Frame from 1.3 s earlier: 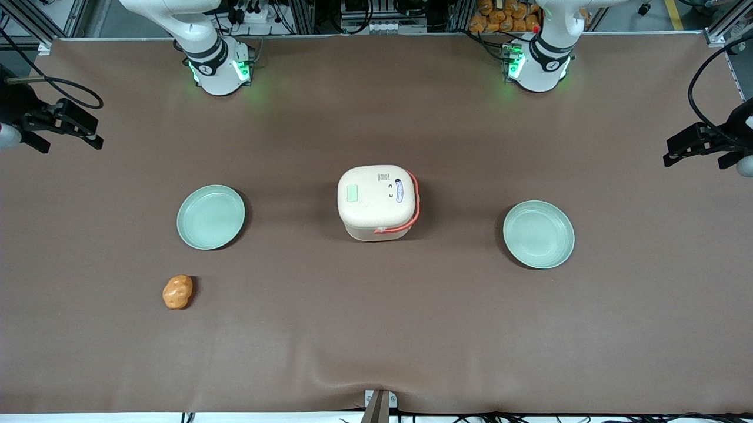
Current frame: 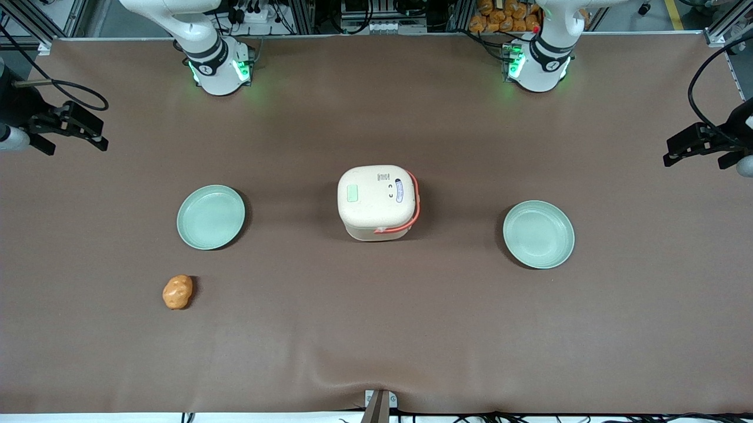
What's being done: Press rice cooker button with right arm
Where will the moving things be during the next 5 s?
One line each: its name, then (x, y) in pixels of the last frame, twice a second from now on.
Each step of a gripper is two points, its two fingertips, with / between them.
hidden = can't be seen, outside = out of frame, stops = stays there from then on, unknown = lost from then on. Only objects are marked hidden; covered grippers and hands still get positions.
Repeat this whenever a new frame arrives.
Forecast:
gripper: (56, 151)/(105, 147) (73, 152)/(122, 146) (107, 161)/(155, 155) (147, 161)/(193, 155) (176, 159)/(221, 156) (219, 156)/(264, 155) (254, 154)/(297, 155) (303, 158)/(333, 158) (339, 167)/(339, 167) (348, 178)/(349, 178) (349, 181)/(349, 181)

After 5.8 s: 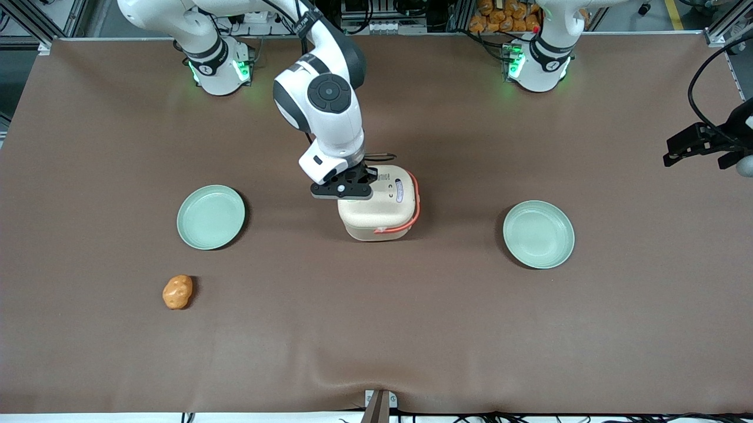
gripper: (353, 191)/(353, 191) (352, 193)/(352, 193) (352, 194)/(353, 194) (353, 194)/(353, 194) (349, 195)/(361, 195) (322, 184)/(361, 187) (263, 178)/(306, 182) (178, 168)/(225, 172) (114, 169)/(162, 169) (66, 161)/(116, 160) (45, 129)/(96, 129)

